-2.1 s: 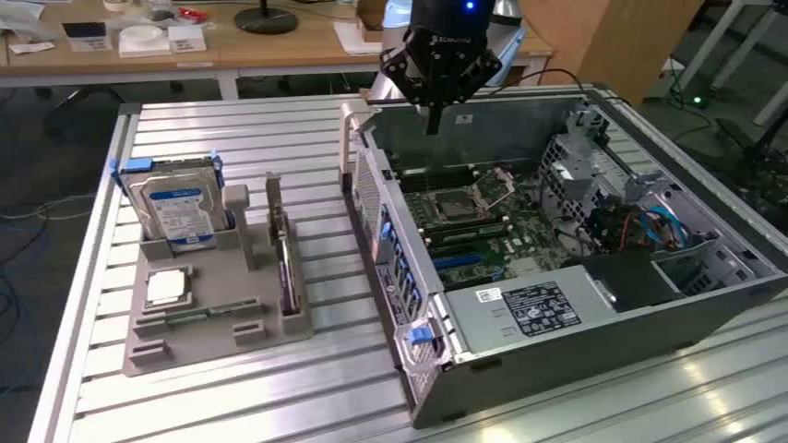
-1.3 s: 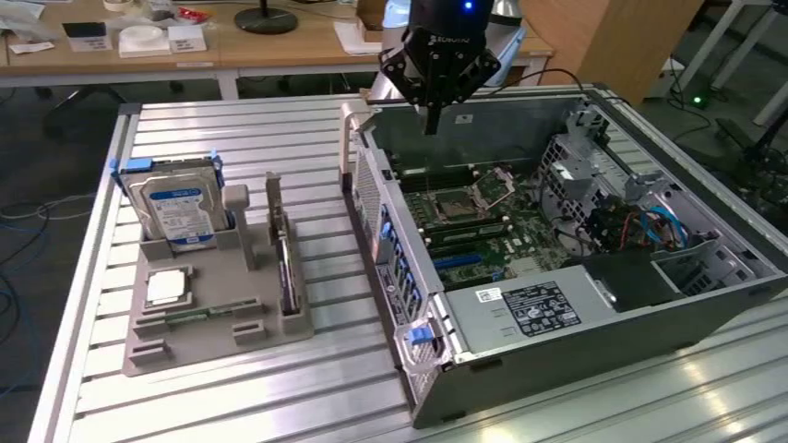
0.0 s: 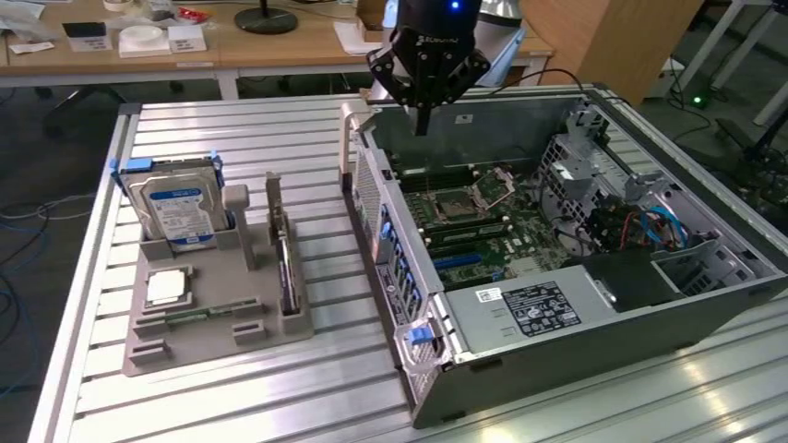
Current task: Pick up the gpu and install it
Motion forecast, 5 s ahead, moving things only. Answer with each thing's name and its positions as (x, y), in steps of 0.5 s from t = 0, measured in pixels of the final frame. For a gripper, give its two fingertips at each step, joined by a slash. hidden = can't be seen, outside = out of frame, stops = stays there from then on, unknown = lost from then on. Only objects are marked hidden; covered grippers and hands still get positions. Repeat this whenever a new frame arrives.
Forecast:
gripper: (417, 130)/(417, 130) (411, 131)/(410, 131) (403, 131)/(403, 131) (397, 132)/(396, 132) (390, 133)/(390, 133) (385, 133)/(384, 133) (380, 134)/(379, 134) (375, 134)/(375, 134) (370, 135)/(370, 135) (367, 135)/(366, 135) (363, 136)/(363, 136)

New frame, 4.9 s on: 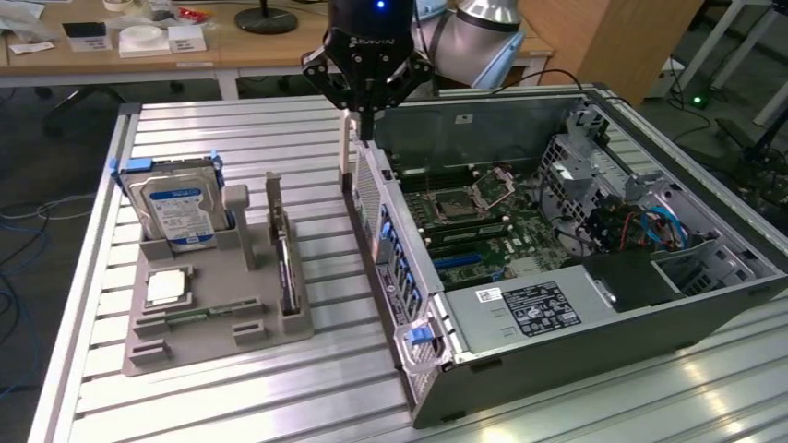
gripper: (364, 135)/(363, 135) (360, 137)/(359, 137) (349, 138)/(348, 138) (338, 139)/(338, 139) (321, 141)/(321, 141) (303, 144)/(302, 144) (289, 145)/(288, 145) (275, 147)/(274, 147) (260, 149)/(259, 149) (252, 150)/(251, 150) (252, 150)/(251, 150)

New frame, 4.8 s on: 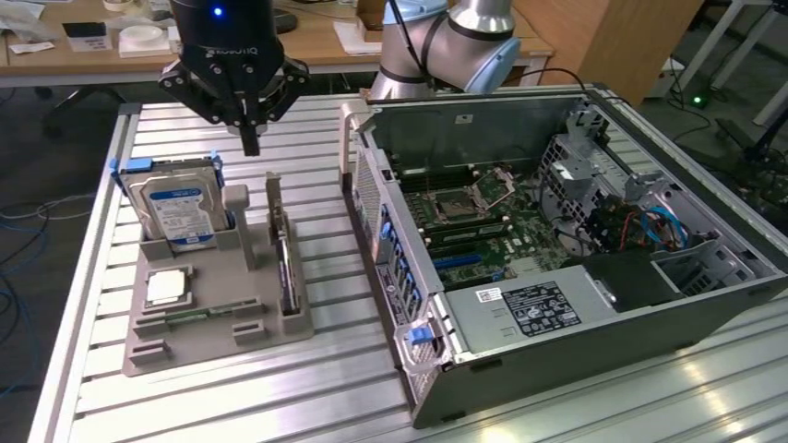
gripper: (252, 150)/(251, 150) (252, 150)/(251, 150) (252, 150)/(251, 150) (261, 150)/(241, 151) (269, 149)/(232, 150) (278, 146)/(222, 149) (279, 146)/(218, 151) (280, 153)/(220, 159) (279, 160)/(220, 166) (278, 164)/(219, 169) (277, 167)/(219, 172)

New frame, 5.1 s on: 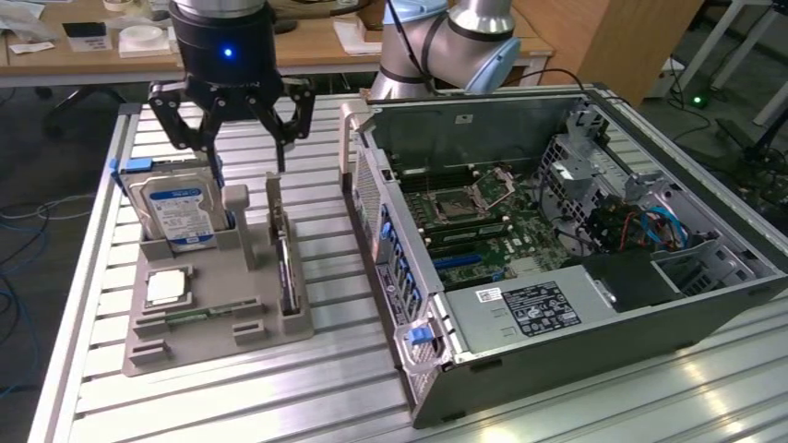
gripper: (277, 167)/(219, 172) (276, 172)/(218, 177) (275, 177)/(218, 181) (276, 182)/(218, 187) (279, 188)/(221, 194) (283, 191)/(225, 197) (285, 199)/(228, 206) (287, 204)/(231, 212) (288, 210)/(233, 219) (290, 219)/(236, 228) (295, 224)/(242, 234)

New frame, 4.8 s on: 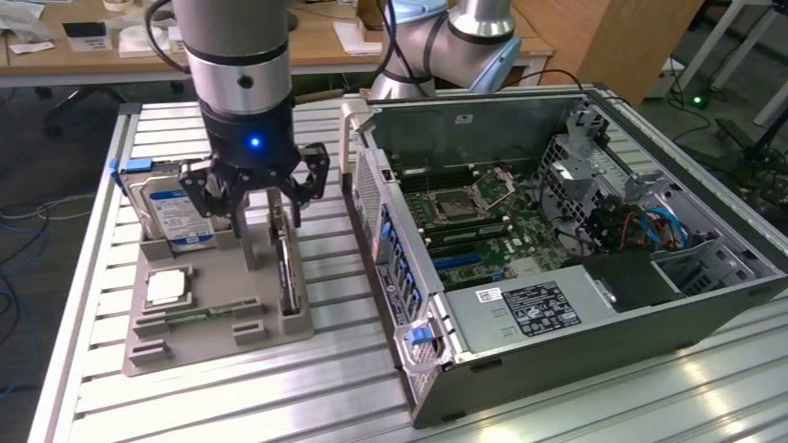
gripper: (293, 223)/(239, 232) (297, 227)/(244, 236) (299, 232)/(247, 240) (300, 237)/(248, 245) (300, 242)/(249, 250) (301, 246)/(251, 254) (302, 250)/(252, 258) (303, 255)/(254, 263) (303, 259)/(255, 267) stops

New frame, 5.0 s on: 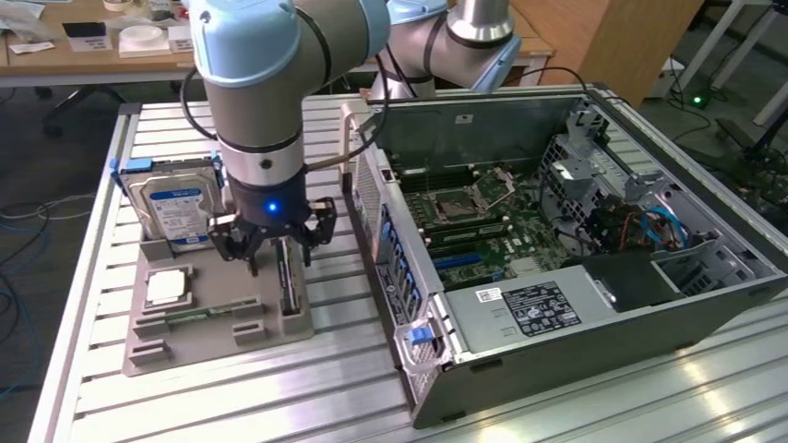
gripper: (304, 262)/(256, 271) (304, 265)/(257, 273) (304, 265)/(257, 273) (301, 267)/(265, 273) (300, 268)/(266, 274) (298, 268)/(269, 274) (295, 270)/(273, 274) stops

